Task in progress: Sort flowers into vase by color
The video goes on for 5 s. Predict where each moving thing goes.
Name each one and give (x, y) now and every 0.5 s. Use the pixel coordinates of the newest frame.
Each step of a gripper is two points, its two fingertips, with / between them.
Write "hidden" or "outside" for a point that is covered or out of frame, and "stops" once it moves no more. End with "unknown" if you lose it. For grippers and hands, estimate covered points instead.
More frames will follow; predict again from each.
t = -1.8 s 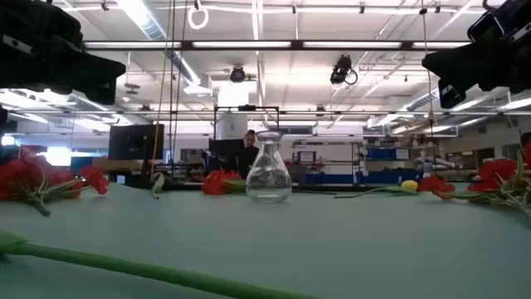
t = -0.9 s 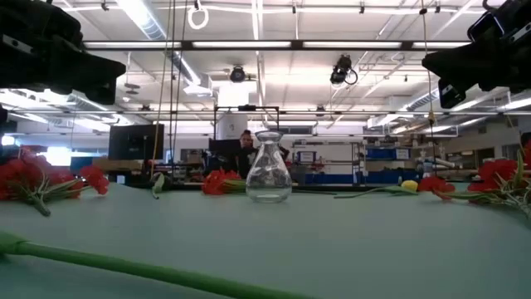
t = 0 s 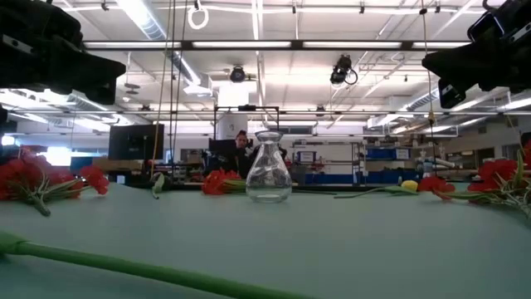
yellow tulip: (382, 190) (382, 190) (382, 190) (382, 190) (382, 190) (382, 190) (382, 190) (382, 190) (391, 189) (336, 140) (285, 51)
robot's left gripper: (122, 71)/(120, 69) (127, 70)/(125, 69) (127, 70)/(125, 68) (138, 64)/(137, 63) (142, 69)/(142, 68) (138, 77)/(138, 75) (142, 75)/(142, 73) (142, 87)/(142, 84) (141, 97)/(142, 95) (138, 103)/(139, 101) (140, 101)/(140, 100)
robot's right gripper: (425, 61)/(422, 64) (425, 61)/(422, 64) (425, 61)/(422, 64) (409, 59)/(409, 62) (391, 69)/(391, 69) (368, 117)/(368, 117) (355, 160)/(365, 164) (371, 186)/(391, 194) (384, 196)/(388, 197) (326, 144)/(326, 144) (280, 43)/(280, 43)

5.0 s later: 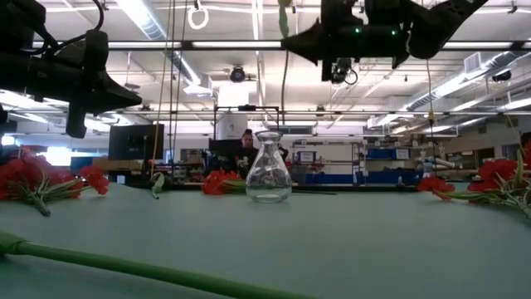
yellow tulip: (285, 51) (275, 43) (267, 53) (261, 76) (263, 109) stops
yellow tulip: (120, 266) (120, 266) (120, 266) (120, 266) (120, 266) (120, 266) (120, 266) (120, 266) (120, 266) (159, 198) (223, 85)
robot's left gripper: (140, 101)/(140, 100) (143, 93)/(143, 92) (142, 51)/(142, 50) (162, 11)/(163, 10) (183, 31)/(186, 20) (184, 41)/(182, 27) (186, 47)/(174, 35) (127, 86)/(100, 66) (8, 199)/outside outside (116, 134)/(113, 135)
robot's right gripper: (280, 43)/(280, 43) (271, 27)/(271, 27) (258, 38)/(258, 38) (259, 74)/(260, 76) (265, 80)/(271, 93) (310, 121)/(326, 135) (313, 121)/(330, 138) (358, 130)/(376, 147) (395, 113)/(410, 135) (426, 102)/(436, 128) (407, 38)/(409, 83)

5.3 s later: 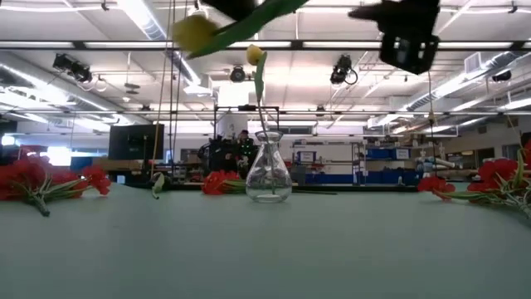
yellow tulip: (261, 17) (305, 23) (348, 29) (313, 72) (287, 40) (275, 46) (259, 56) (272, 77) (285, 98) (283, 105) (283, 106)
robot's left gripper: (262, 27)/(261, 27) (295, 31)/(294, 32) (287, 33)/(283, 35) outside outside (187, 31)/(193, 9) (175, 31)/(180, 7) (171, 40)/(177, 20) (165, 65)/(174, 51) (170, 73)/(180, 63) (163, 77)/(171, 68)
robot's right gripper: outside/(349, 14) outside/(324, 25) (309, 27)/(309, 29) (283, 68)/(284, 69) outside (260, 4)/(261, 4) (244, 34)/(245, 35) (250, 51)/(261, 68) (291, 43)/(304, 64) (304, 48)/(318, 63) (342, 35)/(360, 51)

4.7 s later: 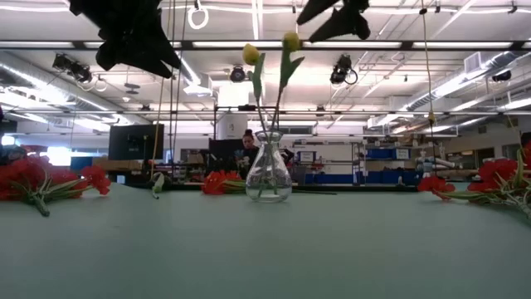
red flower bunch: (495, 184) (495, 184) (495, 184) (495, 184) (488, 186) (443, 147) (404, 108) (389, 61) (353, 12) (313, 17) (284, 45)
robot's left gripper: (171, 75)/(180, 67) (161, 78)/(169, 70) (151, 95)/(155, 88) (155, 102)/(157, 97) (150, 105)/(151, 100) (150, 105)/(152, 100) (162, 98)/(170, 88) (178, 85)/(186, 73) (168, 91)/(177, 80) (165, 93)/(174, 82) (151, 93)/(162, 82)
robot's right gripper: (300, 25)/(311, 42) (380, 58)/(404, 69) (480, 123)/(529, 122) (506, 184)/outside (494, 212)/outside (448, 177)/(454, 178) (414, 108)/(416, 109) (383, 58)/(384, 59) outside outside (279, 19)/(280, 21)

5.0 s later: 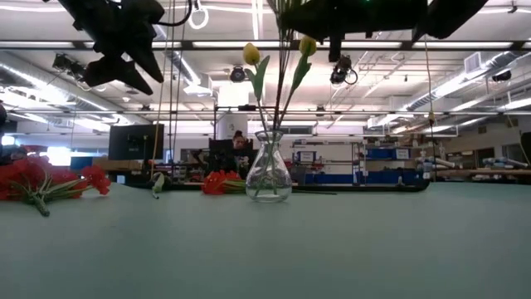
red flower bunch: (284, 45) (272, 73) (276, 79) (275, 81) (273, 83) stops
red flower bunch: (256, 185) (256, 185) (256, 185) (256, 185) (256, 185) (256, 185) (256, 185) (256, 185) (256, 185) (256, 185) (281, 183)
robot's left gripper: (151, 93)/(162, 82) (134, 99)/(146, 88) (132, 100)/(145, 89) (132, 99)/(145, 88) (132, 99)/(145, 89) (131, 100)/(144, 90) (121, 103)/(129, 95) (122, 104)/(130, 97) (122, 105)/(134, 97) stops
robot's right gripper: (279, 19)/(280, 21) (274, 39)/(278, 54) (273, 24)/(278, 45) (283, 10)/(290, 31) outside/(295, 8) outside (322, 55)/(339, 67) (309, 129)/(322, 138) (297, 173)/(304, 178) (294, 188)/(296, 189) (297, 194)/(297, 194)

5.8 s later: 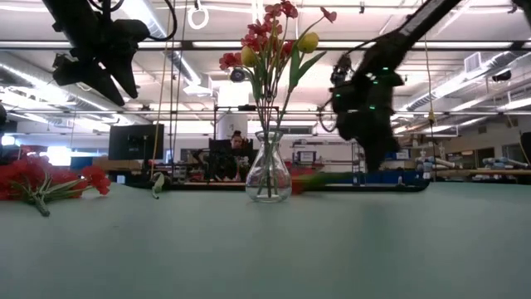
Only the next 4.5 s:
red flower bunch: (332, 178) (363, 188) (363, 188) (362, 171) (359, 95) (356, 24) (324, 20) (291, 17) (269, 35) (256, 46)
robot's left gripper: (123, 105)/(135, 97) (124, 104)/(136, 97) (134, 99)/(147, 90) (134, 99)/(146, 90) (136, 98)/(147, 89) (160, 82)/(168, 73) (170, 75)/(176, 67) (183, 60)/(186, 49) (179, 64)/(183, 53) (173, 72)/(176, 61)
robot's right gripper: (371, 176)/(371, 176) (398, 174)/(405, 178) (372, 198)/(380, 198) (368, 182)/(369, 182) (360, 101)/(360, 101) (354, 20)/(354, 21) outside outside (250, 28)/(251, 28) (244, 54)/(247, 56)

